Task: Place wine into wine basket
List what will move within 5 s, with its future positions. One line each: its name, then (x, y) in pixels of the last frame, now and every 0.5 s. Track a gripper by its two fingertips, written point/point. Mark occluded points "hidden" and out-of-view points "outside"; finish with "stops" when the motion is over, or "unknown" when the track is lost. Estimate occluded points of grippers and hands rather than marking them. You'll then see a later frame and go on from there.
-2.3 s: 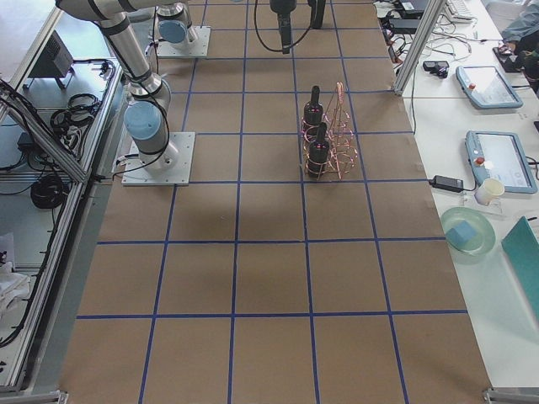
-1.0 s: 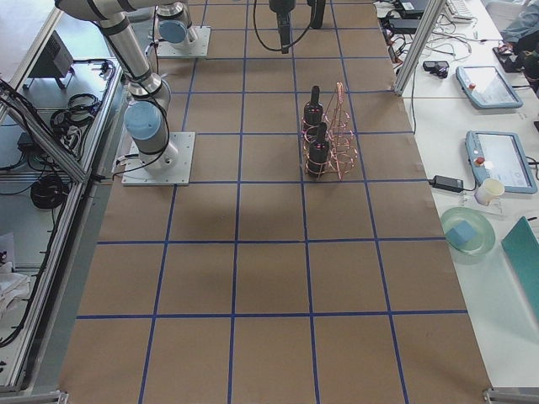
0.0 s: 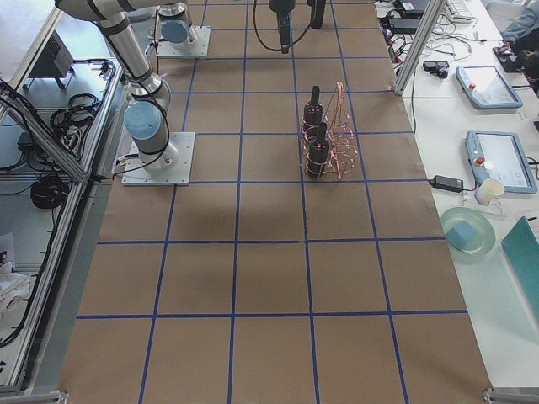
dark wine bottle: (318, 8) (318, 8) (318, 8) (318, 8) (318, 8) (318, 8) (318, 8) (318, 8) (319, 8) (321, 7) (315, 20)

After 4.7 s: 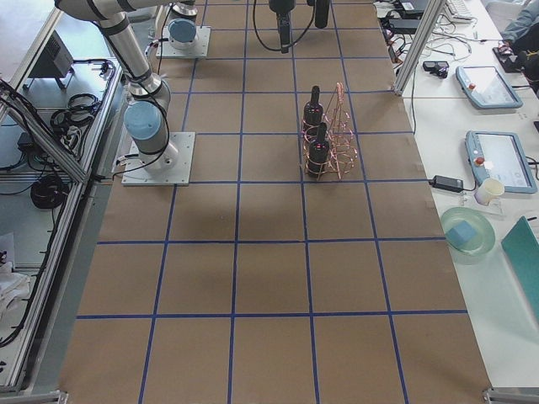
dark wine bottle: (322, 7) (312, 26) (303, 41) (292, 48) (282, 55) (276, 60) (273, 62) stops
robot's left gripper: outside (316, 2)/(318, 6) (299, 21)/(300, 26) (284, 32)/(284, 37) (279, 36)/(279, 41) (277, 38)/(277, 43) (274, 41)/(274, 45) (275, 42)/(274, 46) (275, 40)/(275, 47) (283, 24)/(283, 36) outside/(300, 10)

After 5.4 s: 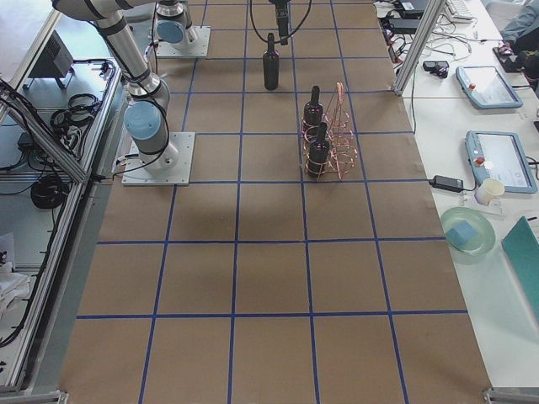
dark wine bottle: (271, 65) (271, 65) (271, 65) (271, 65) (271, 65) (272, 64) (274, 61) (278, 61) (283, 71) (288, 88) (297, 98)
robot's right gripper: (284, 27)/(285, 44) (285, 15)/(283, 31) (279, 14)/(277, 27) (277, 24)/(275, 37) (275, 36)/(273, 48) (271, 42)/(269, 51) (271, 42)/(271, 46) (278, 37)/(277, 42) (283, 48)/(283, 53) (288, 62)/(289, 67) (293, 83)/(294, 89)

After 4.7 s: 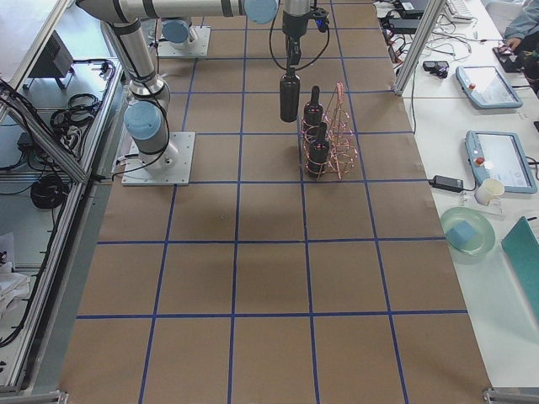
dark wine bottle: (290, 93) (301, 100) (312, 106) (321, 112) (320, 119) (320, 126) (318, 133) stops
robot's right gripper: (289, 69)/(291, 74) (297, 85)/(298, 91) (319, 83)/(320, 90) (322, 87)/(323, 94) (321, 94)/(323, 100) (321, 103)/(323, 110) (321, 106)/(323, 113) (319, 85)/(324, 103) (298, 54)/(303, 71) (285, 36)/(289, 51) (284, 38)/(287, 53)

